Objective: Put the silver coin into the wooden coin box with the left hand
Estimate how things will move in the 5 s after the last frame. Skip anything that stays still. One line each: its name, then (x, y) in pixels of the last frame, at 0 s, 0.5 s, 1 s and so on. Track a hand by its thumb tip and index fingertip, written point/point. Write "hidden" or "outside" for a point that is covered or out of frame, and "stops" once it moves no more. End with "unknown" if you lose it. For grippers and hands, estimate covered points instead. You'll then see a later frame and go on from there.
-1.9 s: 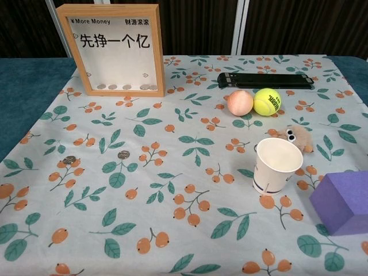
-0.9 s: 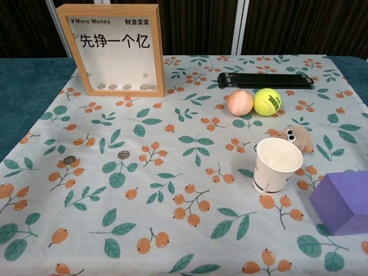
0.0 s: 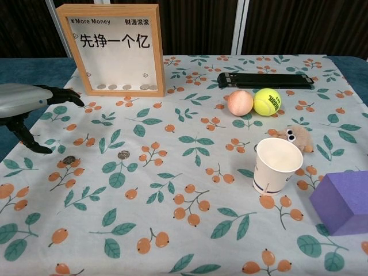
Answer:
silver coin: (70, 160) (70, 160) (70, 160) (70, 160) (70, 159) (70, 159) (71, 158) (68, 156) (63, 134) (18, 26) hidden
left robot hand: (51, 152)/(83, 105) (61, 158)/(93, 112) (63, 160)/(95, 115) (67, 163)/(99, 119) (70, 165)/(101, 124) (73, 165)/(91, 143) (74, 163)/(73, 155) (72, 160)/(70, 155) (66, 137)/(66, 132) (22, 31)/(21, 24) outside

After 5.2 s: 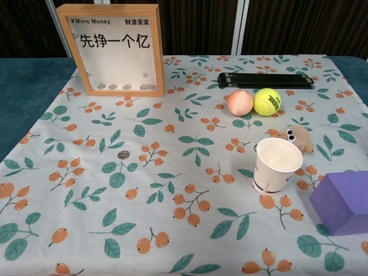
silver coin: hidden hidden hidden hidden (104, 1) (108, 4) (113, 21) (127, 86) stops
left robot hand: outside outside outside outside (107, 0)/(106, 0) (110, 1)/(109, 0) (113, 2)/(111, 0) (114, 2)/(118, 0) outside outside (94, 86)/(114, 54)

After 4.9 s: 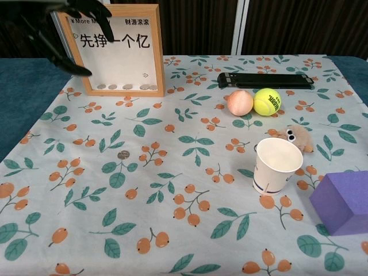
left robot hand: (90, 74)/(112, 41) (108, 133)/(123, 107) (118, 146)/(132, 121) (123, 151)/(137, 126) (123, 154)/(138, 126) (122, 155)/(138, 127) (123, 157)/(139, 128) (123, 158)/(138, 132) (126, 158)/(134, 140) (127, 155)/(127, 147) (126, 151)/(124, 146)

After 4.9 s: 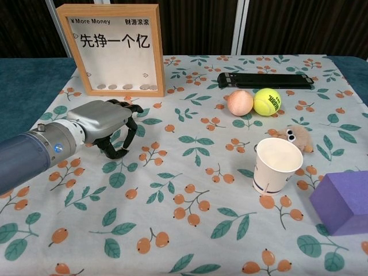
silver coin: (124, 149) (121, 145) (124, 106) (102, 24) hidden hidden hidden hidden (104, 2) (106, 4) (108, 4)
left robot hand: (127, 152)/(125, 147) (124, 147)/(122, 143) (126, 110)/(125, 104) (105, 28)/(105, 22) outside outside outside outside (106, 1)/(105, 0) (108, 3)/(107, 0) (111, 4)/(110, 0)

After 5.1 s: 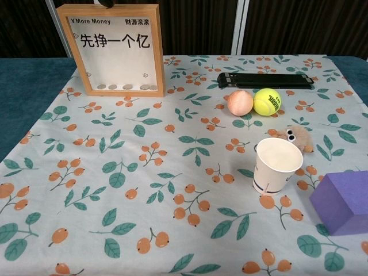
silver coin: (109, 4) (109, 4) (110, 4) (110, 4) (111, 4) (115, 30) (125, 77) (128, 87) stops
left robot hand: (112, 4)/(110, 1) (112, 4)/(111, 1) (113, 3)/(112, 1) (114, 3)/(112, 1) (115, 3)/(113, 1) (114, 3)/(116, 0) (114, 3)/(119, 0) outside outside outside outside

